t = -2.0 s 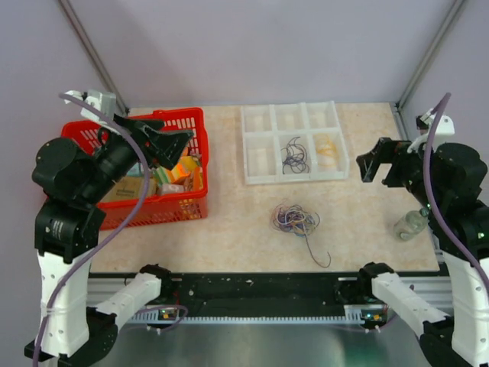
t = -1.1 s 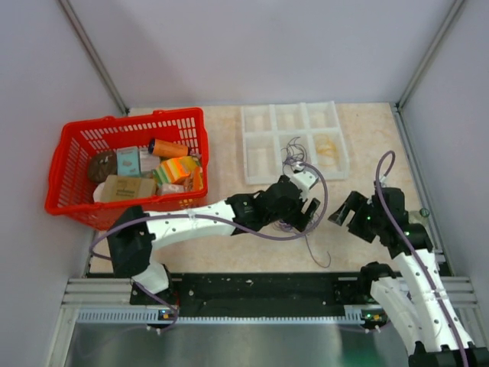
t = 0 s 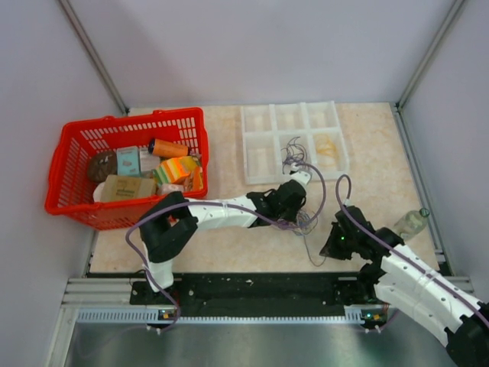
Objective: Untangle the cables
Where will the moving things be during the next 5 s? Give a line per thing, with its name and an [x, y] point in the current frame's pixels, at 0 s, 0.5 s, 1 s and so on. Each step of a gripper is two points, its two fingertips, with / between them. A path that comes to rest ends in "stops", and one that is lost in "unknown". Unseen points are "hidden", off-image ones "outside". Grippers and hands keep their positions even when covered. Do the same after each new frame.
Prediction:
tangled multicolored cable bundle: [295, 220] [273, 203] [300, 206] [321, 220] [297, 194] [298, 216] [300, 239] [293, 222] [298, 191] [306, 228] [312, 226]
dark purple cable: [303, 233] [290, 197] [327, 175] [322, 191] [306, 165] [307, 176] [308, 187] [304, 175] [306, 160] [313, 177] [320, 165]
yellow cable: [295, 219] [273, 205] [302, 206] [321, 221] [297, 194] [299, 217] [300, 240] [293, 222] [298, 191] [306, 229] [313, 225]
robot's left gripper: [294, 209]/[295, 209] [245, 183]/[245, 183] [240, 214]/[240, 214] [254, 195]/[273, 206] [282, 183]/[300, 190] [277, 191]/[290, 192] [290, 201]/[302, 208] [281, 200]/[292, 215] [280, 186]/[302, 195] [299, 204]/[304, 208] [302, 210]/[313, 216]
robot's right gripper: [321, 252]/[321, 252] [346, 164]/[347, 164] [393, 85]/[394, 85] [313, 118]/[313, 118] [317, 101]/[317, 101] [313, 92]/[313, 92] [316, 85]/[316, 85] [310, 91]/[310, 91] [310, 89]/[311, 89] [314, 80]/[314, 80] [312, 63]/[312, 63]

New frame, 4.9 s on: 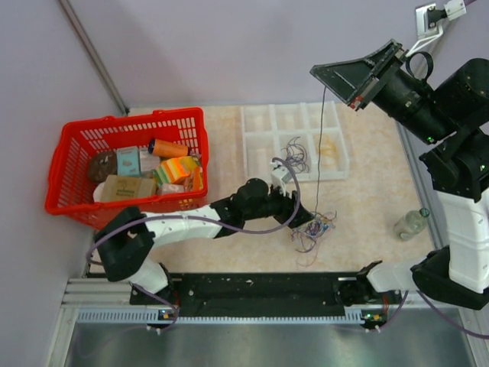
tangled multicolored cable bundle: [313, 230] [307, 204] [303, 240] [309, 243] [308, 226] [299, 217] [295, 223] [280, 228] [275, 231] [273, 237] [271, 239]
dark purple cable: [319, 170] [332, 140] [335, 165] [315, 171] [313, 161] [311, 153] [309, 151] [298, 218] [302, 222] [296, 227] [294, 229]
yellow cable: [314, 229] [307, 203] [306, 240] [309, 245] [308, 227] [299, 217] [295, 223] [280, 229] [275, 237] [273, 242] [273, 244]
robot's left gripper: [301, 208]/[312, 216] [292, 213]/[292, 213] [266, 204]/[278, 213] [290, 218]/[302, 235] [306, 217]/[311, 221] [279, 214]/[298, 228] [287, 201]/[300, 208] [266, 220]/[266, 221] [261, 224]/[262, 225] [261, 229]/[263, 230] [262, 231]/[264, 232]
robot's right gripper: [312, 67]/[312, 67] [368, 17]/[368, 17] [361, 21]/[361, 21] [312, 56]/[312, 56] [332, 42]/[332, 42] [323, 42]/[323, 42] [321, 38]/[321, 38] outside [361, 101]/[361, 101] [300, 216]/[306, 214] [285, 225]/[291, 222]

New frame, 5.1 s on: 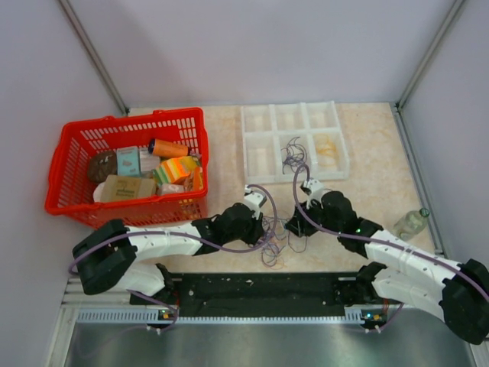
tangled multicolored cable bundle: [271, 239] [275, 238] [273, 237] [271, 236] [268, 236] [263, 237] [259, 237] stops
dark purple cable: [293, 229] [298, 213] [302, 198] [306, 183] [308, 167] [302, 145] [296, 123] [294, 115] [294, 116] [300, 114] [305, 114]
yellow cable: [273, 244] [274, 243] [272, 242] [270, 242] [268, 241] [264, 243] [260, 244] stops
robot's left gripper: [262, 231]/[264, 232] [262, 232]/[265, 233] [262, 232]/[265, 233] [258, 229]/[260, 229] [255, 229]/[255, 229] [248, 232]/[248, 232] stops
robot's right gripper: [285, 225]/[291, 222] [285, 202]/[286, 201] [276, 207]/[283, 203] [286, 183]/[286, 183] [347, 93]/[347, 93] outside [314, 52]/[314, 52] [317, 55]/[317, 55] [317, 61]/[317, 61] [313, 64]/[313, 64] [319, 50]/[319, 50]

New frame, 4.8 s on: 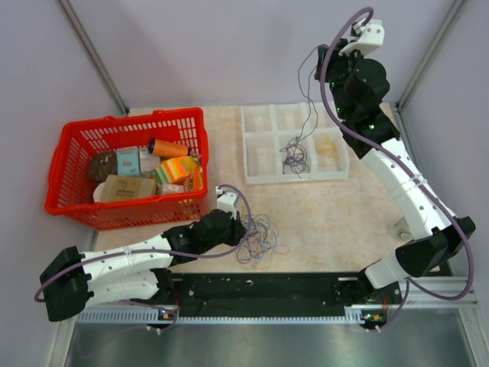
dark purple cable: [307, 111] [300, 120] [295, 133] [295, 146] [296, 154] [296, 154] [297, 152] [296, 151] stops
robot's right gripper: [321, 46]/[321, 46] [307, 62]/[307, 62] [303, 85]/[303, 85] [311, 128]/[311, 128] [291, 146]/[294, 146] [292, 149]/[305, 149] [308, 123]/[323, 127] [305, 130]/[314, 136] [307, 131]/[310, 135] [310, 131]/[311, 131] [301, 128]/[301, 128]

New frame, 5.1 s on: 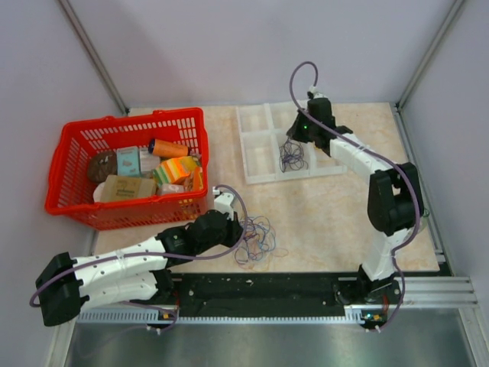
yellow cable: [257, 246] [257, 247] [260, 251] [261, 249] [262, 236] [264, 209] [318, 107] [323, 143] [316, 197] [319, 216] [322, 235]
robot's left gripper: [244, 231]/[244, 231] [243, 230]/[244, 231] [245, 234]/[246, 235] [246, 233]/[247, 233] [243, 233]/[250, 235] [244, 231]/[254, 234] [243, 234]/[246, 235] [238, 230]/[243, 231] [240, 227]/[247, 229] stops
robot's right gripper: [289, 134]/[289, 134] [288, 155]/[297, 157] [274, 208]/[284, 203] [256, 218]/[262, 213] [259, 207]/[260, 207] [266, 172]/[266, 172] [351, 63]/[351, 63] [337, 104]/[337, 104] [343, 170]/[343, 170] [330, 200]/[330, 200] [317, 226]/[333, 234]

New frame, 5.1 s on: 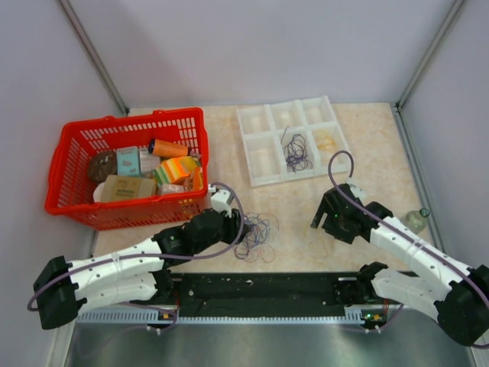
yellow cable: [322, 237] [322, 239] [327, 230] [328, 223] [326, 177] [319, 118] [320, 105] [322, 97] [323, 100] [324, 119] [325, 138]
robot's right gripper: [314, 225]/[335, 235] [314, 226]/[336, 232] [318, 225]/[330, 228] [322, 219]/[322, 219] [337, 142]/[337, 142] [333, 89]/[333, 89] [333, 67]/[333, 67] [350, 51]/[350, 51] [335, 79]/[335, 79] [326, 110]/[326, 110] [333, 142]/[333, 142]

